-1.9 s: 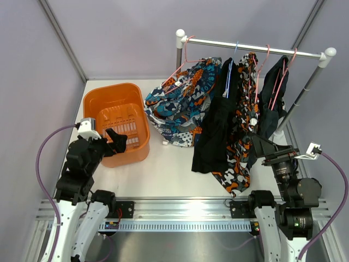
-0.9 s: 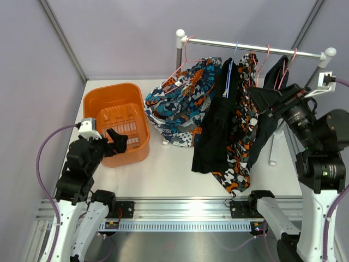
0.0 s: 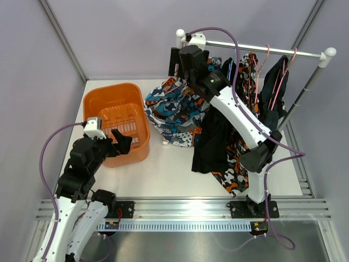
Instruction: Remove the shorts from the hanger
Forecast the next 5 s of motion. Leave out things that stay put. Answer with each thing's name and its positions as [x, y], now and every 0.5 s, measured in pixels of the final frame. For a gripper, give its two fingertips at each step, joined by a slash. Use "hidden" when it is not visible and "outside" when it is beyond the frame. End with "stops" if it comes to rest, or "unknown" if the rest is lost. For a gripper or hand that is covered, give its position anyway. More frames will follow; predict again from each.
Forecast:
blue and orange patterned shorts: [183, 103] [185, 103] [191, 105] [196, 105] [195, 105] [193, 105] [189, 106] [188, 106] [191, 107] [203, 111] [209, 132]
pink wire hanger: [185, 69] [189, 68] [196, 70] [202, 75] [198, 75] [196, 75] [194, 74] [192, 73] [197, 74] [212, 78] [220, 98]
robot's left gripper: [113, 139]/[131, 137] [114, 139]/[132, 138] [114, 139]/[133, 138] [114, 139]/[133, 138] [115, 140]/[133, 139] [114, 140]/[132, 139] [114, 140]/[132, 139] [114, 140]/[132, 139] [114, 140]/[133, 139] [114, 140]/[133, 139] [126, 134]/[142, 137]
robot's right gripper: [174, 66]/[193, 67] [184, 62]/[189, 62] [194, 65]/[195, 65] [200, 66]/[200, 66] [196, 67]/[197, 67] [195, 70]/[201, 69] [192, 67]/[203, 66] [190, 64]/[198, 63] [197, 62]/[197, 62] [208, 59]/[208, 59] [215, 93]/[215, 93]

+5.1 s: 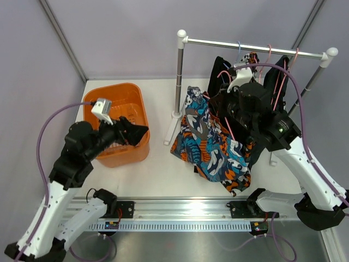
blue and orange patterned shorts: [209, 142] [206, 143] [205, 144] [204, 144] [204, 144] [203, 146] [205, 151] [206, 153] [208, 155] [213, 159] [214, 172]
pink wire hanger: [221, 108] [217, 111] [216, 113] [214, 114] [213, 114] [214, 118] [214, 127] [215, 130] [219, 133] [231, 131] [224, 126]
robot's left gripper: [132, 123]/[148, 127] [176, 108]/[197, 112] [186, 108]/[206, 110] [189, 109]/[209, 111] [196, 111]/[206, 112] [201, 111]/[201, 111] [184, 103]/[184, 103] [185, 101]/[185, 101] [185, 101]/[185, 101] [172, 104]/[172, 104] [201, 145]/[201, 145]
robot's right gripper: [212, 100]/[212, 100] [211, 103]/[211, 103] [212, 105]/[212, 105] [211, 105]/[211, 105] [209, 106]/[209, 106] [209, 109]/[209, 109] [209, 119]/[209, 119] [211, 120]/[211, 120] [216, 123]/[216, 123] [233, 121]/[233, 121] [222, 108]/[222, 108]

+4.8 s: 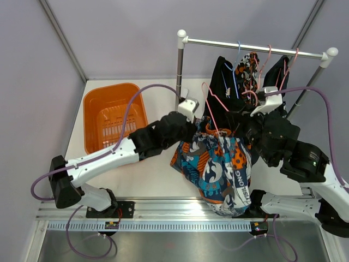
blue and orange patterned shorts: [214, 165] [213, 185] [158, 115] [110, 99] [114, 120] [117, 126] [119, 129] [117, 129] stops
pink wire hanger: [226, 127] [221, 123] [240, 118] [244, 122] [242, 126] [246, 131] [237, 132] [226, 125] [218, 98] [213, 85] [208, 79]
robot's left gripper: [196, 128]/[196, 128] [206, 159]/[206, 159] [129, 57]/[129, 57] [41, 10]/[41, 10] [106, 48]/[106, 48] [109, 90]/[109, 90] [117, 118]/[126, 107] [102, 94]/[116, 81] [98, 108]/[116, 102] [98, 129]/[117, 125] [99, 133]/[118, 131]
robot's right gripper: [227, 112]/[227, 112] [220, 100]/[220, 100] [246, 95]/[246, 95] [247, 101]/[247, 101] [244, 106]/[244, 106] [248, 111]/[248, 111] [236, 111]/[236, 111] [222, 102]/[222, 102] [213, 75]/[213, 75] [206, 65]/[206, 65] [203, 59]/[203, 59]

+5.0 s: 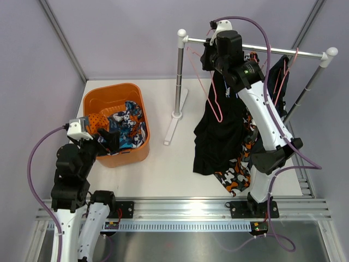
black shorts: [219, 123] [219, 123] [219, 123] [219, 123] [219, 123] [219, 123] [219, 123] [219, 123] [218, 122] [219, 121] [223, 136]
blue wire hanger: [231, 81] [231, 81] [231, 81] [231, 81] [231, 81] [231, 81] [231, 81] [231, 81] [231, 81] [234, 83] [236, 108]
robot's left gripper: [99, 134]/[119, 131] [99, 135]/[118, 132] [99, 136]/[118, 134] [100, 137]/[119, 134] [101, 137]/[121, 135] [102, 138]/[122, 136] [103, 138]/[122, 136] stops
robot's right gripper: [203, 59]/[203, 59] [199, 66]/[199, 66] [197, 70]/[206, 70] [223, 65]/[237, 66] [225, 69]/[241, 70] [226, 66]/[241, 67] [227, 65]/[238, 67] [227, 69]/[235, 70] [230, 69]/[232, 69] [235, 70]/[235, 70] [244, 84]/[244, 84]

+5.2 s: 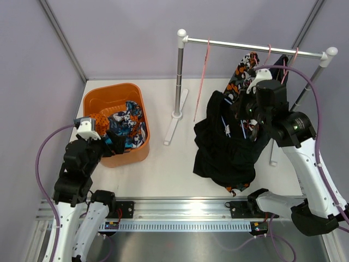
pink wire hanger: [203, 80] [204, 80] [204, 80] [204, 80] [204, 80] [206, 80] [206, 79] [206, 79] [207, 78] [207, 77] [209, 76]
black shorts: [225, 144] [214, 159] [198, 160] [194, 158] [194, 158] [194, 158] [193, 158] [192, 159] [197, 163] [202, 171] [203, 177]
blue wire hanger: [237, 121] [209, 147] [184, 151] [180, 148] [181, 148] [182, 148] [185, 146] [189, 144] [193, 141] [201, 129] [217, 121]
robot's left gripper: [106, 138]/[125, 136] [120, 137]/[137, 137] [142, 139]/[160, 144] [148, 136]/[164, 138] [152, 134]/[162, 135] [161, 134]/[161, 134] [152, 118]/[152, 118] [156, 123]/[156, 123] [166, 132]/[166, 132] [189, 159]/[189, 159] [199, 170]/[199, 170]
robot's right gripper: [233, 106]/[233, 106] [201, 136]/[201, 135] [175, 136]/[175, 136] [170, 135]/[170, 135] [172, 133]/[172, 133] [172, 133]/[173, 133] [176, 135]/[176, 135] [185, 136]/[185, 136] [188, 133]/[188, 133] [200, 111]/[200, 111] [213, 95]/[214, 95]

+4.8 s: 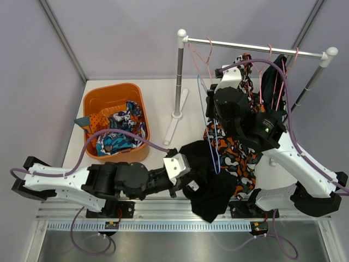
pink wire hanger: [207, 76] [214, 74] [203, 80] [206, 80] [200, 78] [207, 74] [205, 75] [199, 76] [207, 79] [207, 75] [207, 79]
black shorts: [206, 178] [195, 176] [138, 94] [107, 101] [123, 122] [127, 124] stops
blue wire hanger: [211, 121] [229, 120] [240, 136] [244, 143] [247, 147] [245, 141] [239, 122] [228, 90] [223, 78] [224, 83] [231, 86]
robot's left gripper: [200, 173]/[200, 173] [184, 133]/[184, 133] [95, 25]/[95, 25] [45, 31]/[45, 31] [111, 84]/[111, 84] [113, 115]/[123, 103] [104, 95]/[119, 86] [109, 124]/[127, 121] [107, 136]/[125, 134] stops
robot's right gripper: [209, 98]/[209, 98] [231, 95]/[231, 95] [239, 113]/[240, 113] [243, 120]/[243, 120] [248, 121]/[248, 121] [244, 121]/[244, 121] [238, 101]/[238, 101] [233, 66]/[233, 66] [226, 58]/[226, 58] [226, 67]/[226, 67] [224, 70]/[233, 71]

